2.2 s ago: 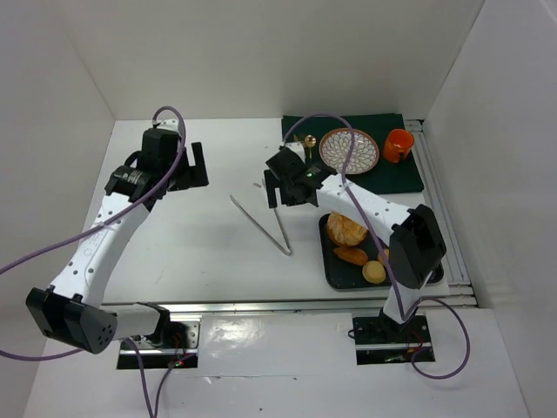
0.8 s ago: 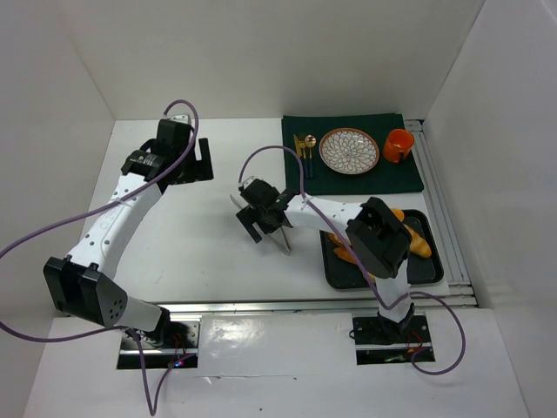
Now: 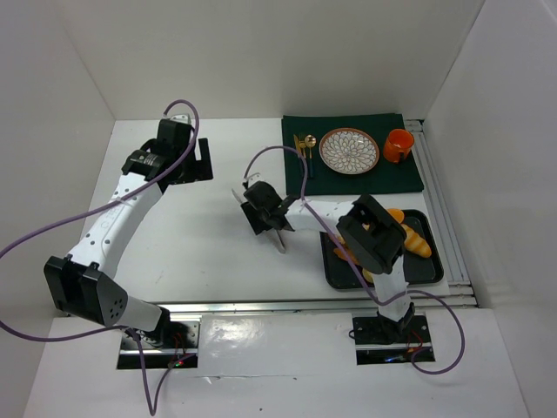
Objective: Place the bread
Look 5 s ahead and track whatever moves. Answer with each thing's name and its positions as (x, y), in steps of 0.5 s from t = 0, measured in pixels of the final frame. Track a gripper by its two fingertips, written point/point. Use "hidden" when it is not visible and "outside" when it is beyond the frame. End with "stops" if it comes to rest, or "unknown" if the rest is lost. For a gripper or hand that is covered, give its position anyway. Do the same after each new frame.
metal tongs: (264, 218) (276, 195) (316, 189) (345, 228) (345, 233) (345, 231) (345, 230) (344, 204) (342, 157) (343, 140) (348, 142)
large round bread: (347, 226) (347, 226) (347, 226) (347, 226) (347, 226) (347, 226) (345, 226) (339, 201) (339, 154) (346, 141) (350, 142)
robot's right gripper: (258, 226)/(272, 217) (251, 193)/(259, 189) (322, 184)/(333, 184) (337, 234)/(349, 236) (337, 236)/(351, 238) (338, 235)/(353, 236) (337, 239)/(351, 240) (341, 217)/(345, 217) (335, 155)/(338, 155) (341, 147)/(344, 147) (338, 149)/(351, 149)

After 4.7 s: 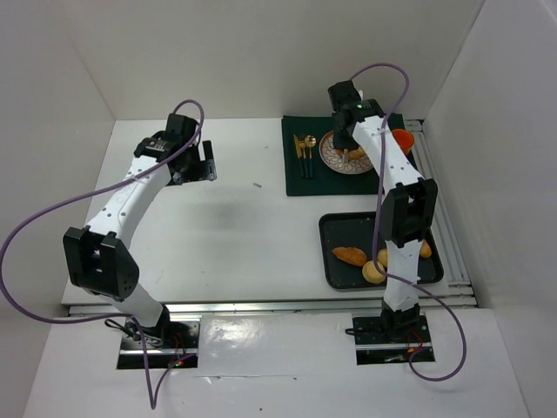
metal tongs: (346, 143) (349, 141) (378, 190) (386, 217) (384, 216) (388, 221) (389, 224) (390, 226) (389, 222) (383, 191) (359, 171)
robot's right gripper: (342, 149)/(347, 150) (339, 145)/(353, 146) (367, 189)/(383, 192) (375, 223)/(389, 228) (374, 222)/(387, 227) (377, 226)/(391, 231) (383, 228)/(396, 233) (383, 227)/(398, 232) (384, 227)/(393, 231) (385, 211)/(391, 214) (348, 175)/(353, 176)

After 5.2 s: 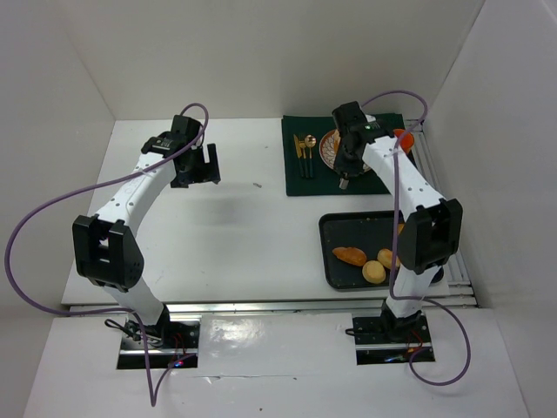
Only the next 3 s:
metal tongs: (346, 166) (346, 163) (332, 168) (291, 182) (261, 197) (260, 205) (259, 208)
robot's left gripper: (188, 186)/(216, 181) (187, 185)/(215, 181) (187, 185)/(215, 181) (167, 180)/(195, 170) stops
robot's right gripper: (341, 173)/(346, 174) (339, 170)/(346, 172) (340, 164)/(351, 167) (270, 192)/(281, 190) (255, 210)/(274, 206) (273, 184)/(300, 184) (336, 206)/(363, 215)

